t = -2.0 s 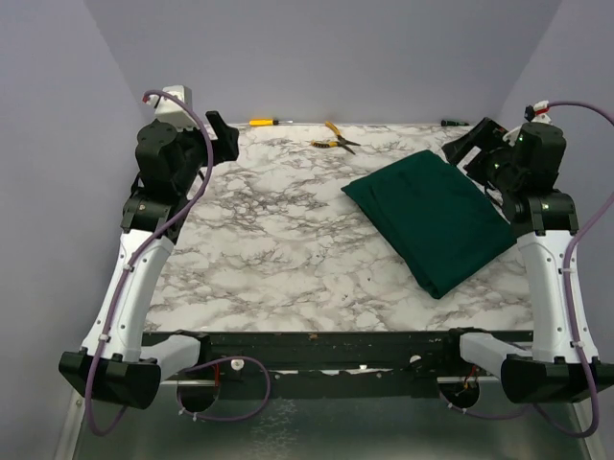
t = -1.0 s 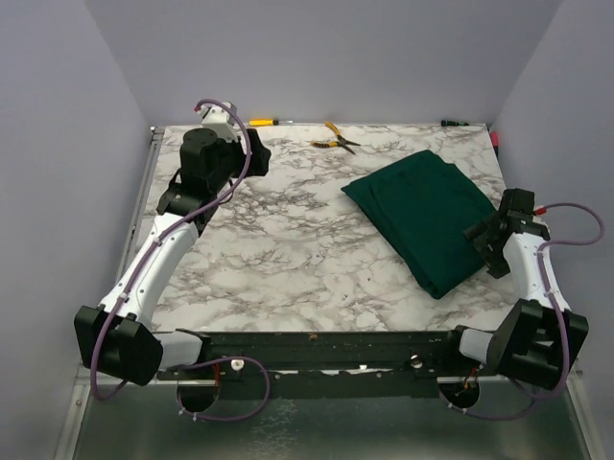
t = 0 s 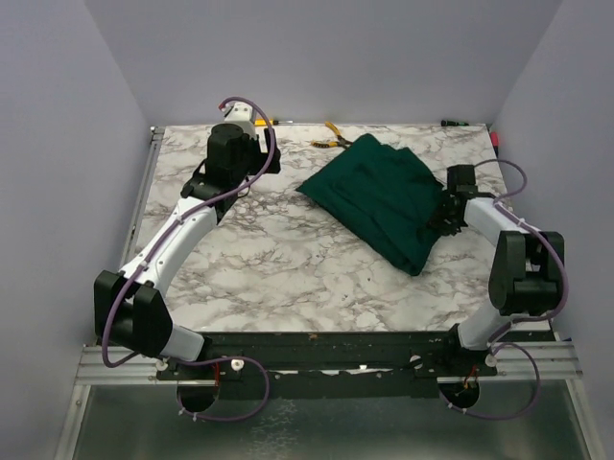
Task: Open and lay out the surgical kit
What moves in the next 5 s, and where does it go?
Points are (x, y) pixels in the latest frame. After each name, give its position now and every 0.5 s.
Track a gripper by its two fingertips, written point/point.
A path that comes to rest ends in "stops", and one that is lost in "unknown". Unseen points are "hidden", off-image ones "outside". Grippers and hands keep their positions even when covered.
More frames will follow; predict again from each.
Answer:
dark green surgical drape: (377, 199) (350, 210) (327, 221) (326, 221) (293, 209) (282, 209) stops
robot's left gripper: (248, 151)/(278, 152) (244, 156)/(273, 153) (242, 192)/(263, 186) (250, 216)/(266, 211) (220, 216)/(233, 209) (189, 206)/(208, 194) (150, 218)/(167, 200) (147, 228)/(163, 211) stops
robot's right gripper: (428, 228)/(432, 230) (381, 220)/(390, 222) (379, 206)/(403, 213) (375, 229)/(388, 233) (341, 213)/(357, 217) (320, 186)/(342, 187) (229, 214)/(245, 205) (220, 230)/(234, 219) (221, 232)/(229, 225) stops

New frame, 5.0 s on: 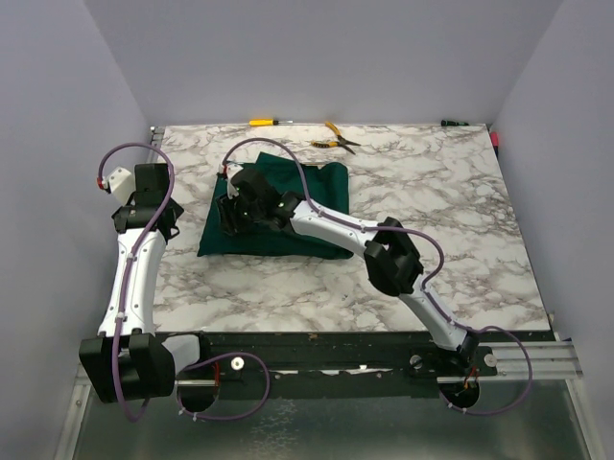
dark green surgical drape: (278, 209) (278, 209) (278, 209) (278, 210) (305, 211) (331, 212) (345, 213) (362, 213) (369, 213) (370, 212) (376, 204)
wire mesh instrument tray: (282, 200) (282, 200) (282, 200) (282, 200) (282, 200) (282, 200) (282, 200) (292, 200) (298, 199) (299, 199) (308, 194)
robot's left gripper: (148, 232)/(165, 215) (152, 235)/(169, 218) (153, 236)/(170, 219) (165, 231)/(181, 214) (188, 226)/(204, 213) (189, 218)/(206, 206) (199, 215)/(214, 205) (204, 212)/(217, 202) (215, 209)/(228, 200) (231, 215)/(242, 207) (250, 208)/(259, 201)
robot's right gripper: (220, 229)/(229, 223) (217, 225)/(226, 220) (227, 226)/(228, 225) (251, 200)/(251, 200) (408, 205)/(408, 205) (432, 204)/(450, 211) (407, 217)/(422, 223) (435, 216)/(448, 223) (428, 206)/(443, 214) (424, 206)/(443, 215) (434, 192)/(453, 199)

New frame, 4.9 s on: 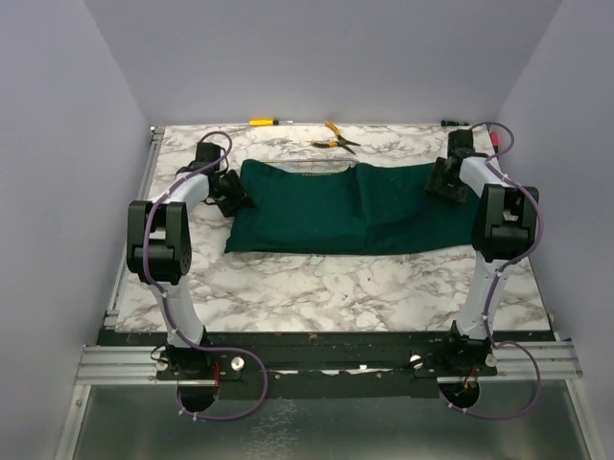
dark green surgical drape: (373, 208) (386, 192) (389, 187) stops
wire mesh instrument tray: (303, 197) (322, 182) (327, 177) stops
robot's left gripper: (245, 212)/(254, 205) (267, 191)/(275, 184) (266, 182)/(276, 174) (250, 168)/(266, 160) (243, 171)/(260, 163) (242, 176)/(259, 168) (243, 173)/(260, 166) (281, 159)/(296, 152) (330, 169)/(343, 162) (337, 182)/(348, 174) (344, 175)/(344, 175)
robot's right gripper: (432, 196)/(451, 203) (451, 180)/(466, 187) (445, 174)/(461, 184) (417, 168)/(435, 180) (383, 206)/(396, 215) (374, 209)/(384, 215) (372, 217)/(374, 218) (370, 201)/(370, 201) (342, 205)/(342, 205) (335, 215)/(335, 215) (332, 216)/(332, 216)

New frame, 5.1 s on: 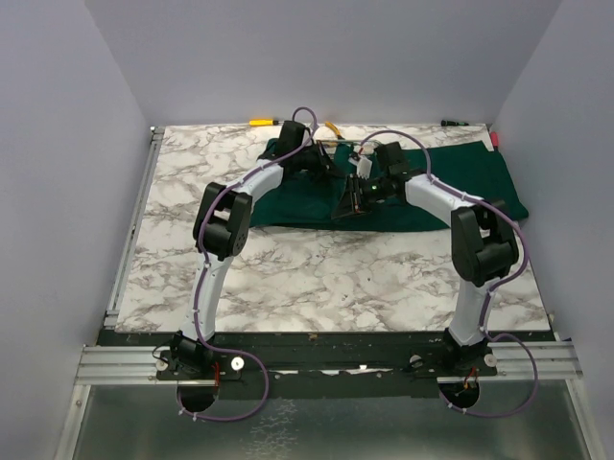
dark green surgical drape: (389, 187) (389, 187) (389, 187) (362, 187) (336, 188) (326, 189) stops
robot's left gripper: (343, 175)/(343, 175) (328, 179)/(328, 179) (273, 150)/(273, 150) (184, 148)/(184, 148) (160, 150)/(160, 150) (138, 154)/(156, 151) (184, 186)/(199, 181) (193, 206)/(206, 197) (193, 192)/(206, 183) (189, 193)/(201, 184) (181, 180)/(193, 171)
robot's right gripper: (332, 217)/(334, 217) (352, 178)/(366, 181) (373, 174)/(389, 179) (398, 172)/(415, 178) (427, 188)/(442, 195) (428, 181)/(442, 188) (428, 189)/(441, 196) (432, 189)/(445, 197) (432, 189)/(445, 197) (432, 188)/(445, 197) (432, 178)/(445, 187)

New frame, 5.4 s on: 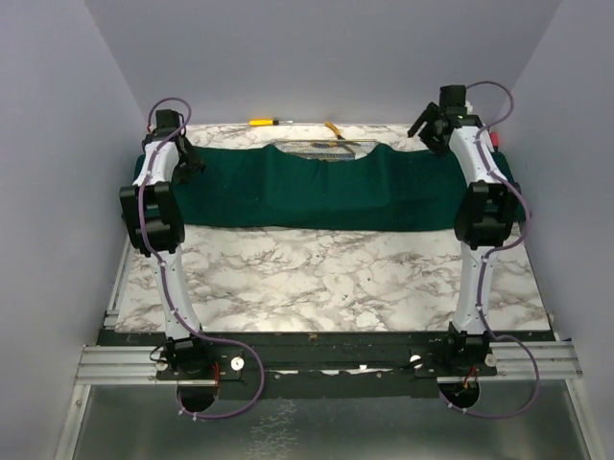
robot's left gripper: (187, 181)/(199, 173) (194, 192)/(206, 183) (194, 192)/(206, 183) (194, 191)/(206, 183) (191, 172)/(204, 163) (201, 167)/(213, 157) (216, 178)/(229, 168) (215, 176)/(228, 166) (217, 170)/(230, 160) (238, 164)/(252, 155) (232, 165)/(237, 161)
robot's right gripper: (411, 137)/(429, 151) (389, 147)/(404, 157) (396, 158)/(400, 160) (404, 155)/(404, 155) (416, 177)/(416, 177) (425, 230)/(425, 230) (428, 215)/(448, 225) (425, 214)/(440, 222) (436, 222)/(444, 224) (446, 249)/(446, 249) (446, 252)/(446, 252)

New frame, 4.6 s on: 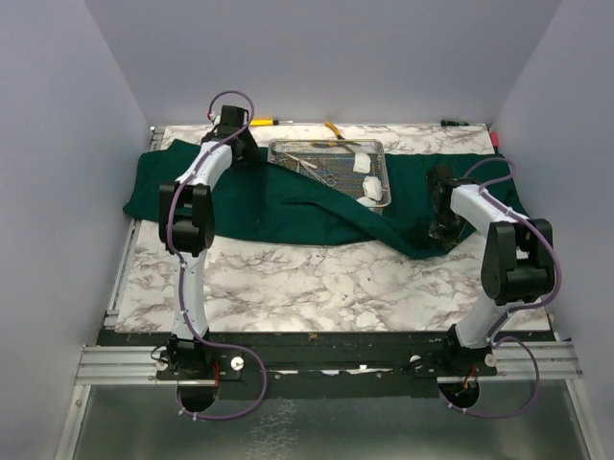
dark green surgical drape: (326, 196) (326, 196) (326, 198) (323, 214) (321, 224) (316, 234) (315, 238) stops
robot's left gripper: (239, 166)/(254, 158) (234, 164)/(234, 163) (208, 180)/(208, 180) (183, 263)/(183, 263) (167, 288)/(167, 288) (138, 293)/(142, 278) (167, 261)/(176, 249) (177, 260)/(186, 248) (180, 263)/(189, 252) (180, 266)/(188, 256) (177, 267)/(185, 258)
robot's right gripper: (445, 249)/(445, 249) (447, 252)/(447, 252) (464, 258)/(464, 258) (469, 287)/(469, 287) (474, 297)/(474, 297) (498, 287)/(504, 304) (471, 251)/(485, 262) (455, 243)/(469, 251) (468, 251)/(475, 254) (471, 251)/(472, 251) (457, 239)/(465, 244)

